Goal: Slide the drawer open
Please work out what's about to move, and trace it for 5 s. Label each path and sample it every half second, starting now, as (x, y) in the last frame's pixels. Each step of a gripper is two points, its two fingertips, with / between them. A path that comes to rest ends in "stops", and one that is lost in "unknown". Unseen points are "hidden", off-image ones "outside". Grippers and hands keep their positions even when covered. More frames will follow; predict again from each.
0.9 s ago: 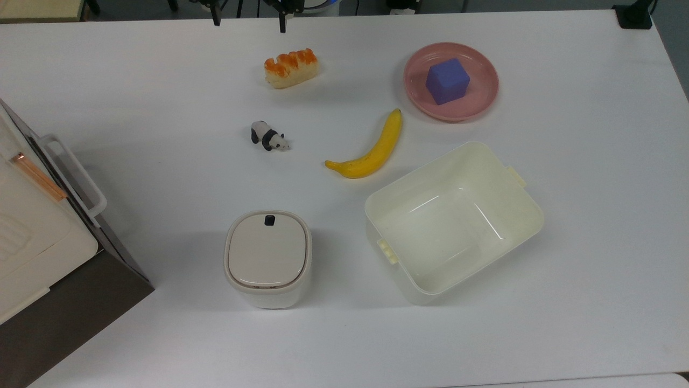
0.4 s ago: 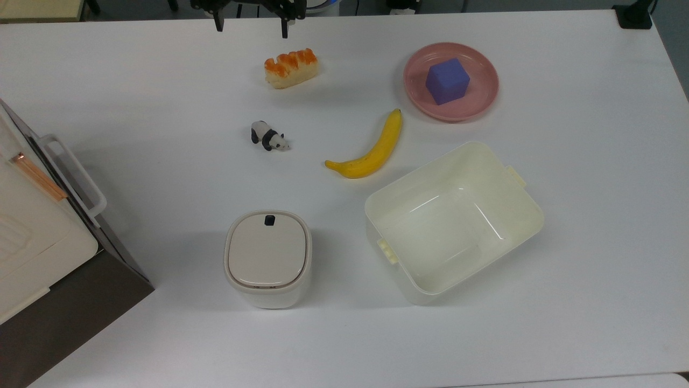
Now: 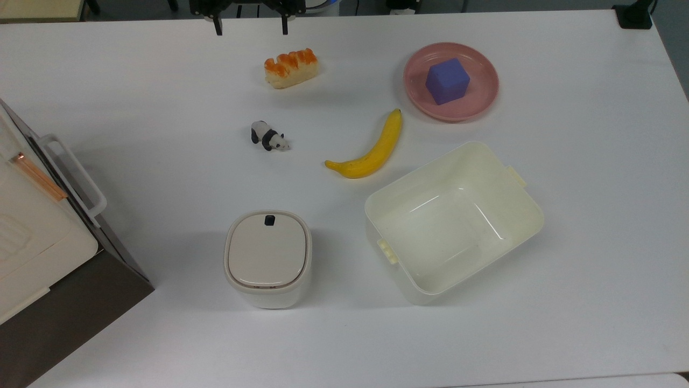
gripper: (221, 32)/(280, 32) (204, 52)/(261, 38) (161, 108)/(218, 91) (122, 146)/(178, 132) (93, 162)/(141, 152) (83, 166)/(129, 156) (71, 170)/(116, 157) (72, 173)/(107, 163) (73, 177)/(99, 170) (80, 175)/(88, 173) (81, 175)/(88, 173)

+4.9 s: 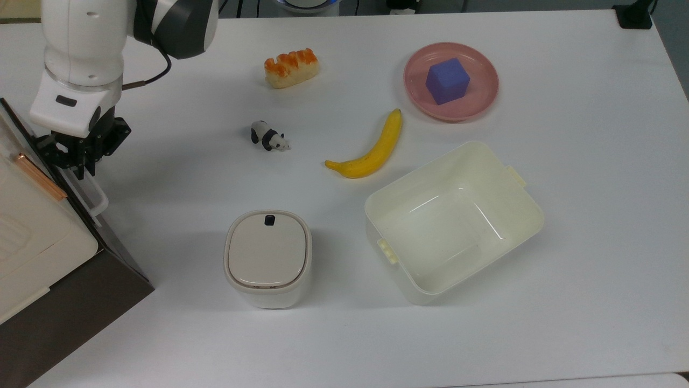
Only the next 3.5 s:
brown wooden drawer with white handle: (34, 202) (51, 192) (73, 179) (85, 171) stops
gripper: (81, 175)/(88, 173) (99, 165)/(106, 163) (126, 149)/(132, 147) (133, 146)/(140, 144) (130, 145)/(177, 132) (192, 116)/(246, 106) (212, 65)/(271, 66) (229, 47)/(286, 53)

